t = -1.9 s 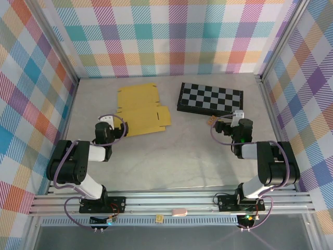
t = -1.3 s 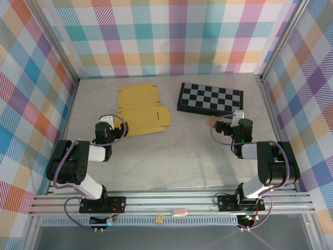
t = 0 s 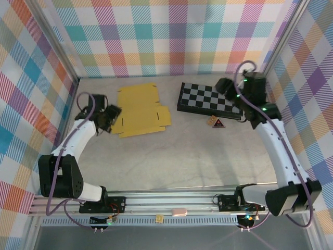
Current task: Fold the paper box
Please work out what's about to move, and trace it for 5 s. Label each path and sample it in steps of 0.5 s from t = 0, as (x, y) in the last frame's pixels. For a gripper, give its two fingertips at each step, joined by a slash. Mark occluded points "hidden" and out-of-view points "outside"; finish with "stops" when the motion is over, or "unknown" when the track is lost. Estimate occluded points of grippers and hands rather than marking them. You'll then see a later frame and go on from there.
yellow and white paper box: (140, 111) (140, 111) (140, 111) (141, 115) (143, 118) (144, 120) (144, 121) (143, 119) (142, 114) (146, 99) (156, 91)
robot's left gripper: (112, 124)/(119, 112) (115, 117)/(120, 110) (110, 119)/(115, 112) (113, 114)/(119, 108) (116, 127)/(123, 120) (120, 114)/(126, 107) (122, 127)/(128, 121) (122, 129)/(129, 123) (118, 126)/(128, 118) (123, 89)/(135, 86) (118, 99)/(133, 104)
robot's right gripper: (219, 84)/(230, 91) (183, 114)/(191, 120) (162, 126)/(168, 133) (160, 128)/(166, 136) (163, 129)/(169, 137) (168, 130)/(174, 138) (166, 129)/(171, 137) (163, 124)/(166, 130) (163, 122)/(163, 122) (162, 86)/(162, 86) (181, 74)/(181, 74)

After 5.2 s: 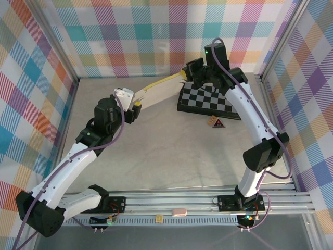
yellow and white paper box: (160, 91) (162, 93) (173, 91) (180, 112) (180, 122) (180, 122) (180, 125) (180, 128) (180, 126) (179, 121) (179, 121)
robot's left gripper: (122, 96)/(137, 102) (137, 91)/(144, 95) (146, 90)/(147, 90) (155, 110)/(155, 110) (158, 115)/(158, 115) (159, 115)/(159, 115) (158, 119)/(158, 119) (157, 120)/(158, 120) (152, 119)/(156, 120) (141, 98)/(146, 93) (159, 102)/(165, 95)
robot's right gripper: (182, 73)/(182, 73) (184, 75)/(184, 75) (198, 58)/(201, 72) (208, 65)/(211, 79) (178, 83)/(182, 94) (172, 85)/(175, 95) (175, 96)/(176, 100) (177, 99)/(177, 100) (177, 101)/(177, 101) (181, 97)/(181, 97) (181, 97)/(181, 97)

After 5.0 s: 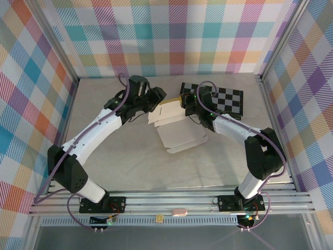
robot's left gripper: (159, 102)/(165, 95) (162, 104)/(168, 98) (167, 101)/(171, 97) (164, 99)/(170, 92) (139, 121)/(140, 120) (156, 119)/(157, 116) (160, 118)/(161, 114) (161, 114)/(166, 110) (159, 120)/(165, 117) (162, 119)/(168, 117) (142, 122)/(145, 119)
robot's right gripper: (181, 97)/(181, 97) (180, 97)/(180, 97) (182, 96)/(182, 96) (183, 95)/(183, 95) (187, 93)/(187, 93) stops

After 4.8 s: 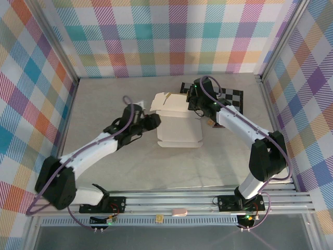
yellow and white paper box: (180, 118) (180, 118) (180, 118) (181, 120) (181, 122) (182, 124) (183, 126) (184, 128) (186, 129) (184, 134) (185, 136)
robot's left gripper: (152, 120)/(158, 118) (148, 125)/(150, 121) (153, 119)/(155, 114) (158, 118)/(161, 113) (159, 119)/(163, 116) (147, 118)/(154, 115) (147, 117)/(155, 119) (156, 114)/(161, 116) (161, 116)/(162, 116) (150, 112)/(158, 113) (144, 124)/(147, 124)
robot's right gripper: (188, 95)/(188, 95) (188, 95)/(188, 95) (188, 95)/(188, 95) (188, 95)/(188, 95) (188, 95)/(188, 95) (189, 100)/(189, 100) (189, 102)/(189, 102) (188, 105)/(188, 105) (188, 105)/(188, 105) (187, 108)/(187, 108) (181, 112)/(181, 112)

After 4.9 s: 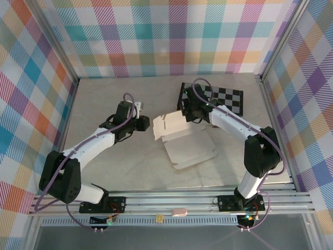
robot's left gripper: (144, 121)/(148, 121) (143, 133)/(146, 133) (139, 130)/(142, 130) (141, 133)/(144, 133) (152, 143)/(155, 144) (156, 142)/(161, 145) (157, 142)/(163, 145) (157, 139)/(164, 143) (158, 137)/(165, 140) (160, 137)/(167, 141) (161, 135)/(167, 138)
robot's right gripper: (182, 109)/(182, 109) (178, 114)/(178, 114) (172, 111)/(172, 111) (172, 116)/(172, 116) (172, 117)/(172, 117) (173, 117)/(173, 117) (174, 117)/(174, 117) (173, 116)/(173, 116) (172, 115)/(172, 115) (175, 118)/(175, 118) (174, 117)/(174, 117)

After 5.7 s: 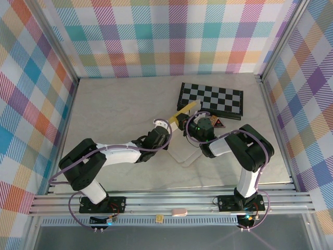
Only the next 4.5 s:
yellow and white paper box: (185, 134) (184, 134) (184, 134) (184, 134) (180, 130) (169, 118) (173, 124) (178, 131) (182, 138) (184, 135)
robot's left gripper: (162, 133)/(166, 134) (161, 131)/(165, 132) (162, 128)/(163, 128) (161, 127)/(162, 127) (157, 125)/(158, 125) (144, 112)/(145, 112) (156, 113)/(156, 113) (159, 117)/(160, 118) (163, 124)/(163, 124) (164, 122)/(164, 122)
robot's right gripper: (175, 116)/(175, 116) (176, 115)/(176, 115) (176, 116)/(176, 116) (176, 115)/(176, 115) (178, 114)/(178, 123) (202, 92)/(206, 103) (204, 94)/(212, 104) (205, 102)/(211, 112) (186, 106)/(188, 115) (182, 109)/(183, 114)

